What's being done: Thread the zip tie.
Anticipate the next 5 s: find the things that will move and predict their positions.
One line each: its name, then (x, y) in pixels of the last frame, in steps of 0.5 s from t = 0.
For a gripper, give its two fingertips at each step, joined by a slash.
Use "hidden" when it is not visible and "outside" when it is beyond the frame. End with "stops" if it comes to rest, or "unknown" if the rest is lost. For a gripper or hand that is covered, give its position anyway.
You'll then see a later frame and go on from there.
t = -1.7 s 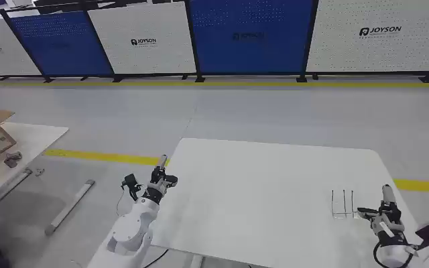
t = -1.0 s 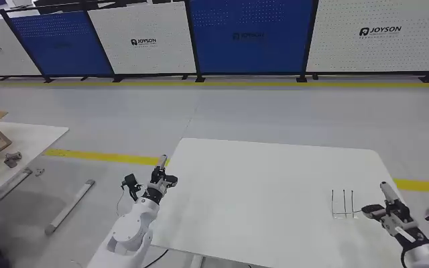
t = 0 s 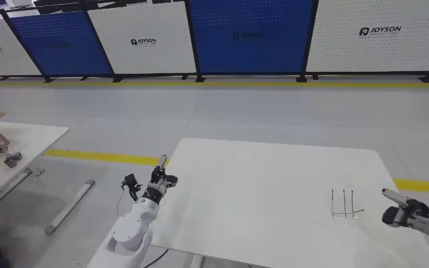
robot's right gripper: (384, 190)/(383, 214) (372, 189)/(379, 215) (352, 187)/(359, 205) (344, 189)/(361, 209) (343, 195)/(363, 214) stops

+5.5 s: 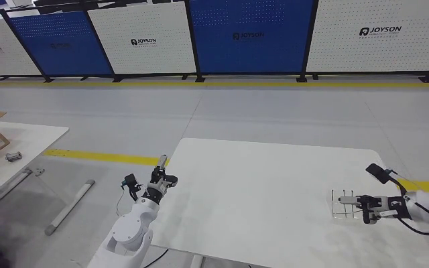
robot's right gripper: (339, 199)/(362, 216) (337, 205)/(364, 218) (357, 204)/(379, 216) (359, 203)/(383, 215) (361, 200)/(388, 210) (354, 201)/(386, 210) (353, 204)/(383, 211) (350, 203)/(381, 209) (349, 205)/(375, 213) (357, 209)/(370, 214) (357, 209)/(366, 212)

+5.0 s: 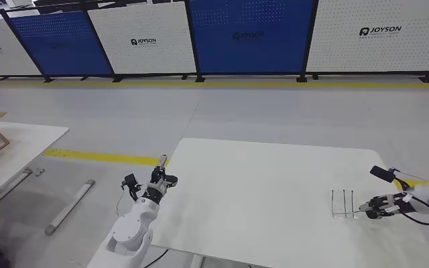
black zip tie: (349, 212) (349, 213) (350, 211) (354, 203) (347, 196) (338, 190) (326, 198) (311, 208) (302, 214) (288, 207) (287, 207)
robot's left gripper: (172, 177)/(164, 154) (172, 177)/(164, 154) (172, 177)/(164, 154) (172, 177)/(164, 154) (172, 177)/(164, 154) (172, 177)/(164, 154) (172, 177)/(164, 154) (172, 177)/(164, 154) (172, 177)/(164, 154) (172, 177)/(164, 154) (182, 180)/(191, 166)
robot's right gripper: (357, 209)/(366, 212) (356, 208)/(364, 211) (360, 208)/(360, 208) (365, 198)/(365, 198) (363, 197)/(363, 197) (347, 190)/(347, 190) (343, 189)/(343, 189) (318, 208)/(318, 208) (310, 207)/(310, 207) (298, 200)/(298, 200) (298, 200)/(298, 200)

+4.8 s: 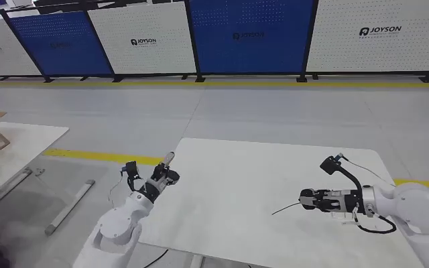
black zip tie: (288, 207) (287, 207) (276, 207) (273, 200) (271, 194) (267, 181) (265, 175) (261, 173) (256, 172) (250, 170) (247, 172)
robot's left gripper: (175, 173)/(173, 152) (183, 177)/(194, 164) (192, 183)/(211, 182) (195, 182)/(214, 181) (195, 182)/(214, 181) (195, 182)/(214, 181) (195, 182)/(214, 181) (195, 182)/(214, 181) (195, 183)/(214, 181) (213, 188)/(223, 165) (215, 187)/(221, 161)
robot's right gripper: (298, 200)/(298, 200) (298, 200)/(298, 200) (285, 199)/(286, 199) (284, 196)/(284, 196) (280, 188)/(280, 187) (276, 177)/(276, 177) (274, 172)/(274, 171) (268, 169)/(268, 169) (266, 170)/(266, 170) (254, 169)/(254, 169) (252, 170)/(252, 170)

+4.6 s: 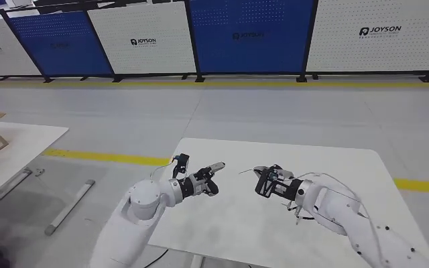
black zip tie: (249, 170) (246, 172) (243, 174) (241, 175) (240, 176) (243, 174) stops
robot's left gripper: (215, 187)/(224, 162) (218, 187)/(222, 159) (226, 192)/(226, 160) (233, 187)/(228, 153) (234, 185)/(227, 150) (237, 190)/(231, 154) (239, 190)/(232, 154) (243, 182)/(238, 162) (244, 175)/(243, 173) (246, 180)/(243, 167) (246, 177)/(245, 170)
robot's right gripper: (254, 169)/(254, 169) (249, 171)/(249, 170) (246, 174)/(246, 173) (242, 177)/(242, 177) (242, 177)/(243, 177) (247, 174)/(247, 174) stops

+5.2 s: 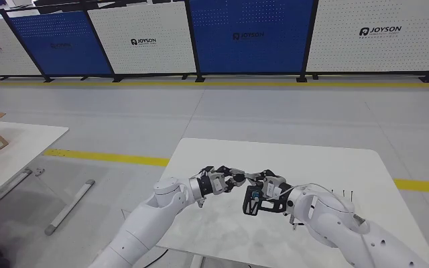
black zip tie: (243, 174) (243, 174) (239, 171) (237, 173) (235, 176) (236, 180) (239, 181) (242, 181) stops
robot's left gripper: (246, 175)/(245, 170) (246, 172)/(246, 172) (240, 168)/(240, 168) (239, 180)/(239, 180) (237, 173)/(237, 173) (238, 178)/(238, 178) (240, 179)/(240, 179) (245, 179)/(246, 179) stops
robot's right gripper: (247, 174)/(247, 174) (247, 174)/(247, 173) (250, 189)/(267, 152) (260, 188)/(289, 154) (260, 191)/(287, 160) (261, 188)/(281, 172) (264, 187)/(281, 179) (251, 190)/(265, 189) (250, 193)/(261, 192) (262, 190)/(266, 195) (269, 185)/(269, 194)

